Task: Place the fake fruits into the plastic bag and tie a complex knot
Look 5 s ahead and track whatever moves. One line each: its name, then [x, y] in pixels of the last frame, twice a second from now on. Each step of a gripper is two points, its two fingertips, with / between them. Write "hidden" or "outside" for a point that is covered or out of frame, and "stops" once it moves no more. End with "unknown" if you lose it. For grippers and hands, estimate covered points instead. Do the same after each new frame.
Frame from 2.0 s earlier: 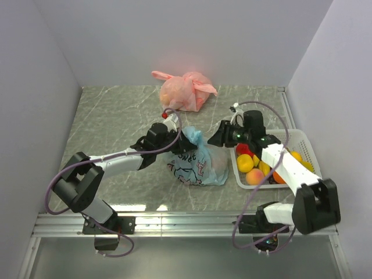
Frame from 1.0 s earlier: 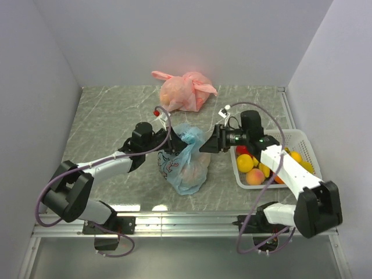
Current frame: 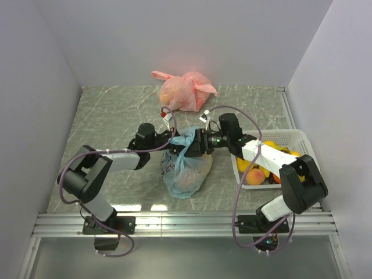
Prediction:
robot's right gripper: [183, 155]/[190, 153] [178, 153]/[182, 151] [179, 154]/[183, 152] [196, 150]/[199, 149] [190, 147]/[194, 146] [177, 145]/[181, 144] [196, 148]/[200, 146] [199, 143]/[201, 143] [199, 143]/[200, 143] [200, 145]/[200, 145] [201, 146]/[201, 146]

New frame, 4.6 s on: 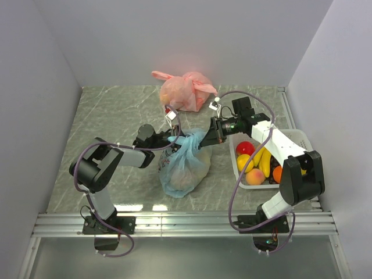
blue plastic bag of fruit: [185, 164] [185, 164] [185, 164] [185, 164] [185, 164] [185, 164] [185, 164] [185, 163] [182, 163] [178, 160] [177, 155]
robot's left gripper: [200, 147]/[200, 147] [199, 146]/[199, 146] [199, 144]/[199, 144] [199, 143]/[199, 143] [176, 133]/[179, 136] [164, 134]/[167, 149] [180, 134]/[182, 146] [171, 141]/[171, 141] [142, 154]/[142, 154] [137, 150]/[137, 150] [133, 144]/[133, 144]
robot's right gripper: [200, 145]/[200, 145] [201, 146]/[201, 146] [198, 150]/[200, 149] [197, 148]/[197, 148] [202, 150]/[202, 150] [205, 153]/[205, 153] [205, 153]/[205, 153] [211, 147]/[211, 147] [221, 150]/[221, 150] [222, 148]/[222, 148] [223, 142]/[223, 142]

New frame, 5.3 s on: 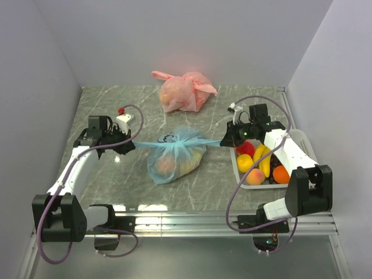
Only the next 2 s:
blue plastic bag of fruit: [176, 155] [167, 147] stops
robot's left gripper: [133, 147]/[133, 147] [125, 134]/[125, 134] [123, 142]/[127, 143] [106, 115]/[124, 120] [111, 125]/[128, 124]
robot's right gripper: [222, 144]/[222, 144] [213, 137]/[213, 137] [213, 142]/[215, 141] [223, 119]/[238, 113] [228, 141]/[243, 138]

